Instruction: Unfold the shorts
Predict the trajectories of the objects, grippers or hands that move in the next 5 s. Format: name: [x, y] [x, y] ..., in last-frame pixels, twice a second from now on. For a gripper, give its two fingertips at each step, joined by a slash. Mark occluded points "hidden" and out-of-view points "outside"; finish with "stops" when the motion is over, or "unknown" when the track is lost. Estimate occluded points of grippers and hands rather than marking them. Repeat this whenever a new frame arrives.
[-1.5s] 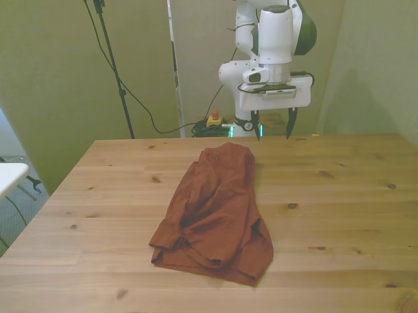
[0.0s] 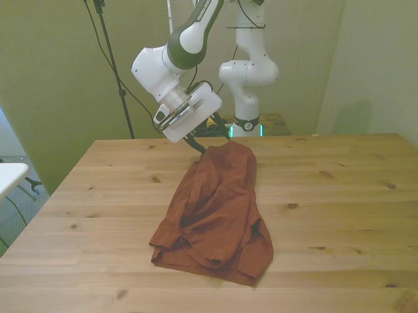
gripper: [208, 154]/[227, 140] [212, 155]/[228, 143] [215, 153]/[224, 147] [225, 147]/[225, 147] [261, 140]/[261, 140] [281, 141]/[281, 141] [288, 140]/[291, 139] [261, 147]/[274, 143] [182, 190]/[210, 192] [185, 206]/[211, 211] [189, 210]/[210, 214]

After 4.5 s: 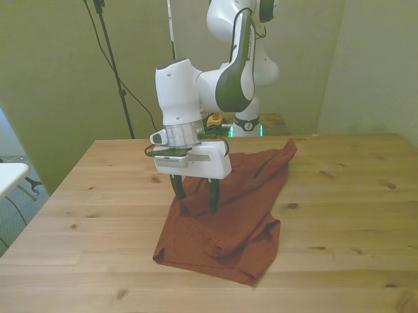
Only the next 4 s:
rust-red shorts: [223, 215] [223, 215] [223, 215] [223, 215] [224, 215] [240, 216] [255, 219] stops
gripper: [185, 206]/[211, 211] [189, 210]/[210, 214] [194, 211]/[202, 213] [206, 210]/[206, 210] [256, 215]/[256, 215] [329, 241]/[329, 241] [384, 238]/[384, 238] [371, 238]/[384, 234] [280, 184]/[304, 186]

